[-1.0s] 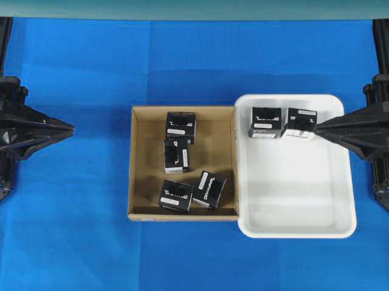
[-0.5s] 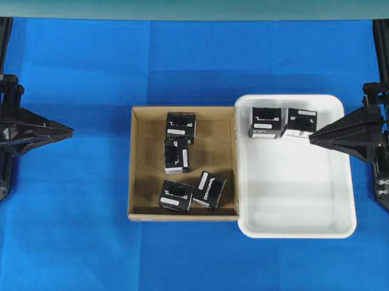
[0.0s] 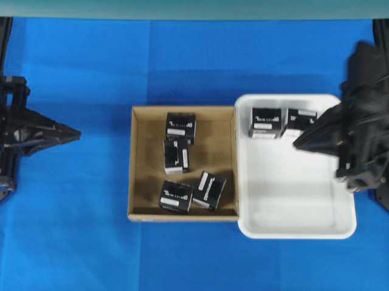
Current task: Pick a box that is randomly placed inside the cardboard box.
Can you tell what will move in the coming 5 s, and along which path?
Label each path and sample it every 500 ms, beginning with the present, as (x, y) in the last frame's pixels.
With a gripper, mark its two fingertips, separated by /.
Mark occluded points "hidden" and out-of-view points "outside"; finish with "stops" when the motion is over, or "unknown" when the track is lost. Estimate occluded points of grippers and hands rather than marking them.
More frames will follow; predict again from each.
small black box with white label: (176, 156) (176, 156) (176, 156) (176, 156) (176, 156) (176, 156) (176, 156) (181, 156) (192, 149) (251, 140) (269, 151)
robot's left gripper: (66, 127)/(66, 127) (68, 127)/(68, 127) (66, 147)/(66, 147) (66, 147)/(66, 147) (66, 147)/(66, 147) (66, 147)/(66, 147) (66, 147)/(66, 147) (65, 146)/(65, 146) (65, 145)/(65, 145) (68, 146)/(68, 146) (68, 141)/(68, 141)
robot's right gripper: (298, 147)/(298, 147) (243, 144)/(243, 143) (185, 147)/(185, 146) (180, 166)/(173, 133) (171, 173)/(164, 135) (173, 175)/(167, 138) (175, 181)/(170, 145) (180, 181)/(176, 149) (179, 160)/(179, 131) (259, 152)/(259, 122) (279, 167)/(279, 139)

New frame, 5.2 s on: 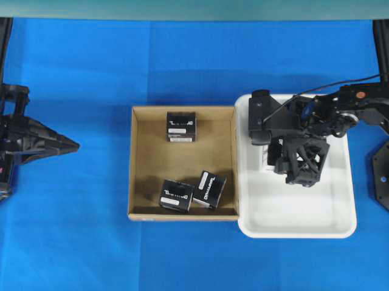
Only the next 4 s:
small black box with white label: (275, 155) (273, 157) (271, 160) stops
robot's left gripper: (67, 140)/(67, 140) (66, 137)/(66, 137) (65, 137)/(65, 137) (65, 137)/(65, 137) (60, 136)/(60, 136) (58, 135)/(58, 135) (52, 135)/(52, 135) (52, 135)/(52, 135) (49, 134)/(49, 134)
robot's right gripper: (276, 172)/(274, 145) (267, 176)/(266, 149) (262, 179)/(262, 142) (279, 148)/(283, 105) (327, 143)/(327, 92) (332, 145)/(331, 97) (335, 147)/(334, 100) (340, 151)/(339, 105) (346, 153)/(344, 107)

